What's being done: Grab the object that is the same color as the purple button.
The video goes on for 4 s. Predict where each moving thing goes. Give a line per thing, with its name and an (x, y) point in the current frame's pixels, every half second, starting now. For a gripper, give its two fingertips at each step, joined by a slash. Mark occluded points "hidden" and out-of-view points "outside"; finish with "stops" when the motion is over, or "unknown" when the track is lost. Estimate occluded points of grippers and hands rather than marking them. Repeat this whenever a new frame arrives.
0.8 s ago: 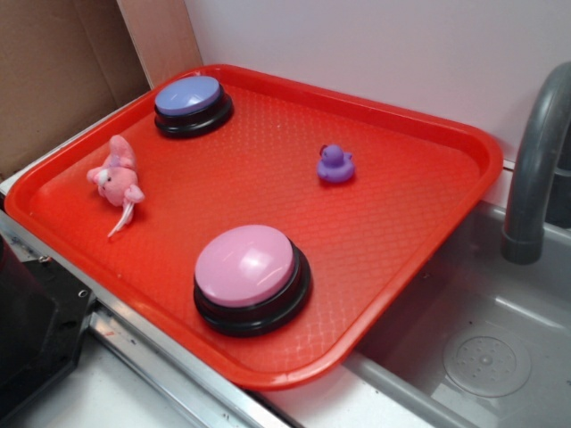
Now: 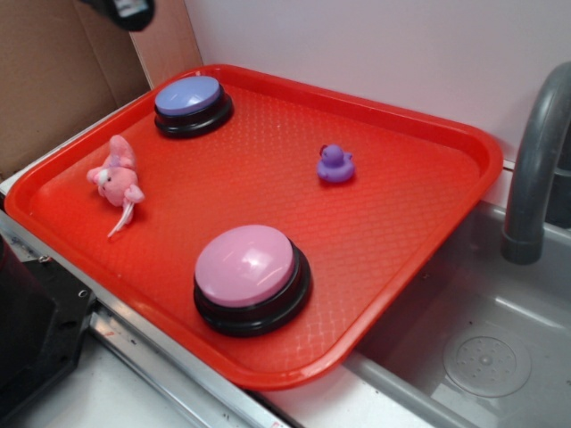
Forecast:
purple rubber duck: (335, 165) (335, 165) (335, 165) (335, 165) (335, 165) (335, 165) (339, 167) (309, 136) (241, 84)
robot's right gripper: (120, 11)/(150, 33) (294, 48)/(315, 83) (340, 85)/(356, 129) (331, 106)/(347, 150) (338, 149)/(352, 192) (333, 158)/(349, 202) (334, 180)/(344, 212) (336, 185)/(347, 213) (217, 100)/(235, 127)

